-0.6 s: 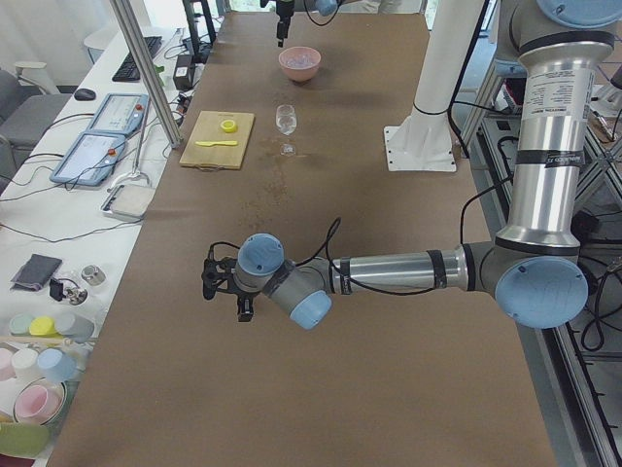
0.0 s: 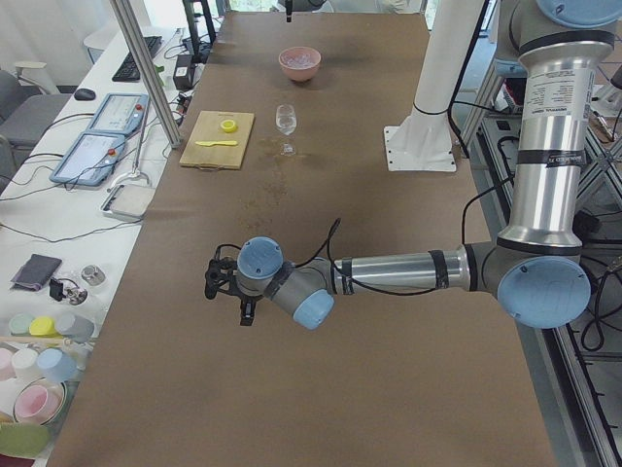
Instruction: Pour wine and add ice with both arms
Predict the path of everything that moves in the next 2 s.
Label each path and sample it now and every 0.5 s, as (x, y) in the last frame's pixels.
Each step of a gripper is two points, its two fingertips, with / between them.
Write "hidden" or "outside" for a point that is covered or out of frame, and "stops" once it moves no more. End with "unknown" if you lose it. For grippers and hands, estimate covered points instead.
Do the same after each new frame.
robot's left gripper: (245, 317)/(248, 284) (247, 329)/(258, 298) (250, 330)/(265, 300) (251, 330)/(266, 300) (247, 327)/(263, 297)

